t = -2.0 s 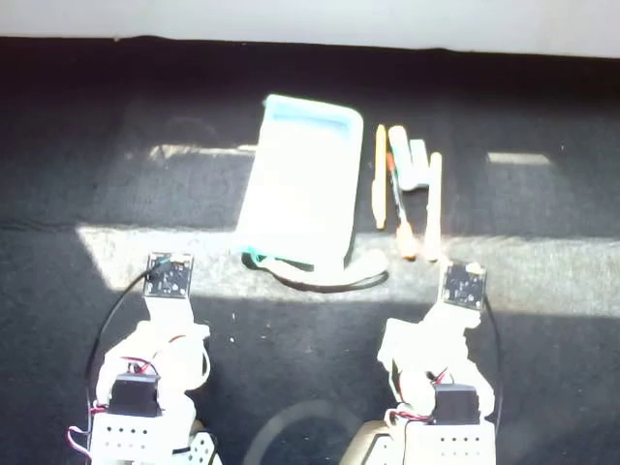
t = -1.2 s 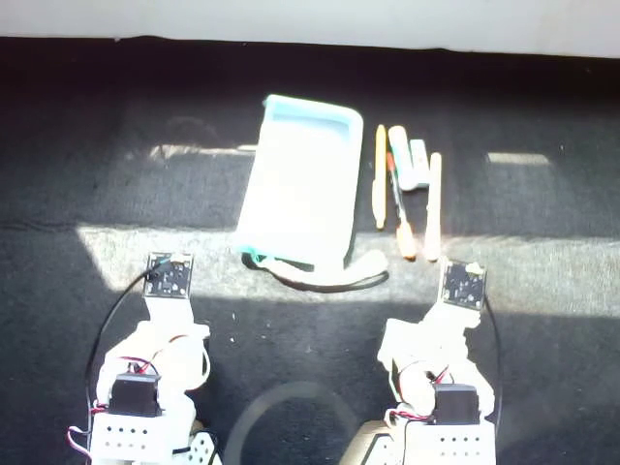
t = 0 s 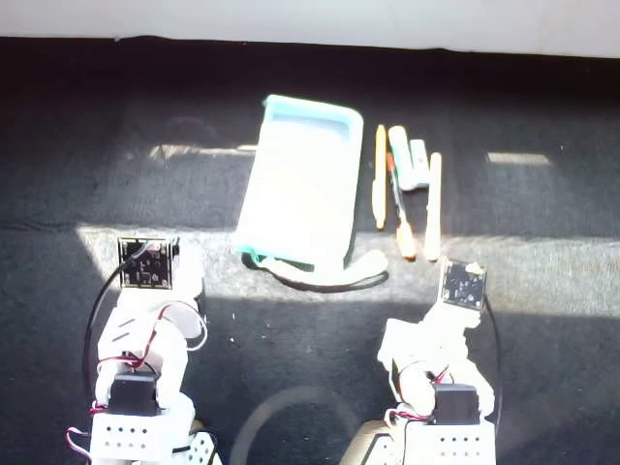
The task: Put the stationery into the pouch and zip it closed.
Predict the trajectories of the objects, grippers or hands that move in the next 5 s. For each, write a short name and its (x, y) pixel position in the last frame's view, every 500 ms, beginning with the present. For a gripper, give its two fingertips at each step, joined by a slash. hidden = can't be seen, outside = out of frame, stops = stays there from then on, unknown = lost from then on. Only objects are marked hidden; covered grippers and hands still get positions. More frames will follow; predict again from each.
left gripper: (175, 241)/(192, 246) (173, 246)/(225, 249) (178, 214)/(247, 223) (224, 222)/(283, 238) (270, 229)/(318, 254) (272, 237)/(319, 261) (263, 244)/(312, 265) (197, 239)/(243, 237) (158, 241)/(200, 234) (142, 246)/(184, 237) (144, 245)/(186, 237)
right gripper: (426, 320)/(436, 321) (426, 320)/(436, 321) (426, 320)/(436, 321) (426, 320)/(436, 321) (426, 320)/(436, 321) (406, 308)/(424, 306) (382, 294)/(409, 289) (358, 237)/(392, 228) (282, 277)/(312, 252) (271, 287)/(302, 265) (290, 264)/(300, 257)

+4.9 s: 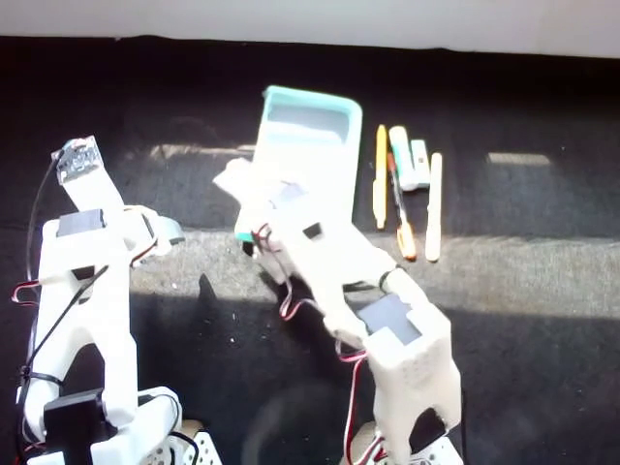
mint zipper pouch: (301, 172) (318, 168) (312, 165) (314, 178) (306, 174) (300, 172) (296, 171) (297, 169) (300, 167) (296, 156) (288, 162)
left gripper: (142, 246)/(184, 237) (151, 241)/(193, 235) (198, 189)/(255, 193) (206, 170)/(268, 170) (212, 166)/(274, 161) (238, 181)/(298, 185) (235, 168)/(287, 167) (238, 166)/(272, 164) (246, 169)/(258, 169) (231, 165)/(239, 164) (215, 168)/(223, 166)
right gripper: (285, 272)/(294, 265) (313, 231)/(323, 225) (327, 170)/(337, 163) (323, 166)/(333, 160) (314, 152)/(324, 145) (311, 148)/(321, 141) (311, 148)/(321, 141) (308, 149)/(318, 143) (305, 151)/(315, 144) (353, 129)/(364, 122) (393, 123)/(404, 118)

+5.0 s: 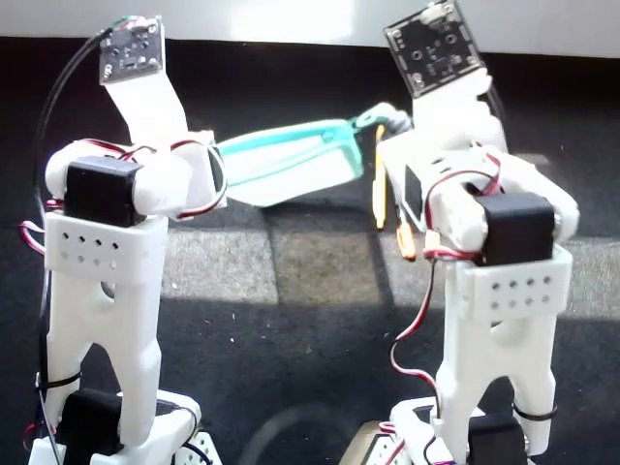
mint zipper pouch: (288, 162) (281, 168) (281, 168) (275, 169) (270, 141) (255, 137) (235, 150) stops
left gripper: (215, 168)/(223, 166) (207, 171)/(215, 170) (207, 171)/(215, 170) (197, 162)/(204, 159) (206, 133)/(214, 130) (196, 132)/(205, 130) (175, 151)/(184, 149) (170, 155)/(179, 153) stops
right gripper: (393, 123)/(404, 118) (396, 134)/(406, 130) (394, 136)/(404, 133) (391, 144)/(403, 139) (416, 155)/(453, 156) (413, 160)/(453, 162) (390, 161)/(421, 160) (385, 169)/(410, 167) (383, 172)/(407, 169) (381, 173)/(403, 170) (379, 173)/(398, 169)

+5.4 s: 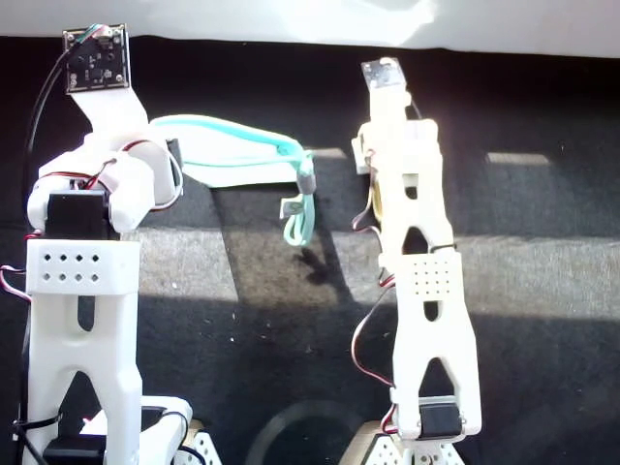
mint zipper pouch: (231, 152) (231, 152) (231, 152) (231, 152) (231, 152) (240, 154) (247, 156) (252, 151) (254, 141) (255, 138) (258, 135)
green and white glue stick: hidden (384, 174) (393, 170) (417, 151) (408, 82) (295, 68) (232, 80) (235, 89) (228, 76) (224, 69) (224, 58)
left gripper: (170, 155)/(179, 153) (170, 155)/(179, 153) (170, 155)/(179, 153) (170, 155)/(179, 153) (171, 155)/(180, 153) (184, 158)/(193, 155) (191, 160)/(200, 158) (196, 155)/(204, 152) (200, 147)/(208, 144) (200, 147)/(208, 144) (203, 141)/(211, 138)
right gripper: (379, 171)/(395, 169) (375, 162)/(391, 159) (384, 157)/(401, 155) (409, 136)/(427, 134) (395, 68)/(424, 67) (275, 71)/(313, 66) (215, 90)/(248, 80) (221, 100)/(250, 90) (213, 88)/(243, 77) (208, 79)/(238, 69) (209, 68)/(238, 58)

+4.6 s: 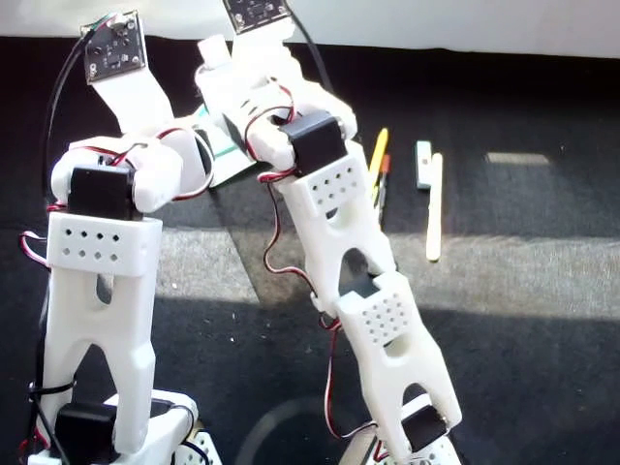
mint zipper pouch: (255, 138) (259, 135) (265, 138) (271, 142) stops
green and white glue stick: (223, 68) (224, 56) (297, 52) (370, 48) (417, 112) hidden (408, 316) stops
left gripper: (200, 147)/(208, 144) (203, 139)/(212, 137) (211, 140)/(219, 138) (218, 141)/(227, 140) stops
right gripper: (207, 78)/(237, 68) (209, 66)/(238, 56) (282, 63)/(312, 55) (355, 59)/(385, 53) (410, 120)/(435, 117) (404, 263)/(424, 259) (393, 307)/(418, 300) (393, 301)/(421, 296) (391, 295)/(421, 291) (390, 296)/(417, 293) (391, 293)/(412, 291)

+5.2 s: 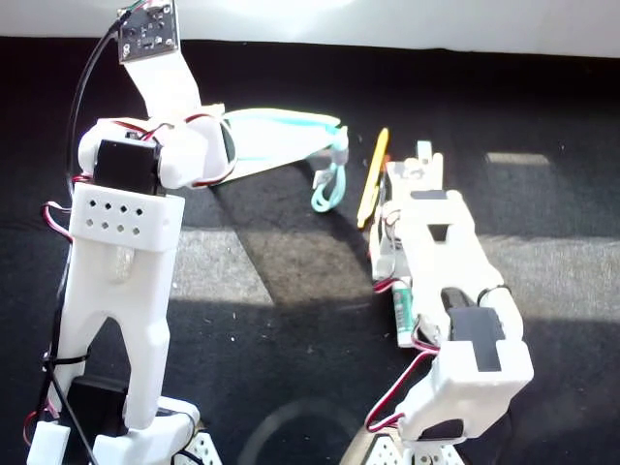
green and white glue stick: (403, 314) (405, 271) (361, 130) (306, 66) (289, 73) (276, 79) hidden hidden hidden hidden hidden
right gripper: (391, 291)/(411, 289) (396, 260)/(416, 260) (344, 121)/(379, 117) (286, 57)/(324, 54) (270, 67)/(306, 63) (259, 81)/(289, 77) (303, 100)/(316, 99) (457, 91)/(469, 92) (447, 131)/(462, 132) (437, 171)/(456, 173) (437, 188)/(450, 190)

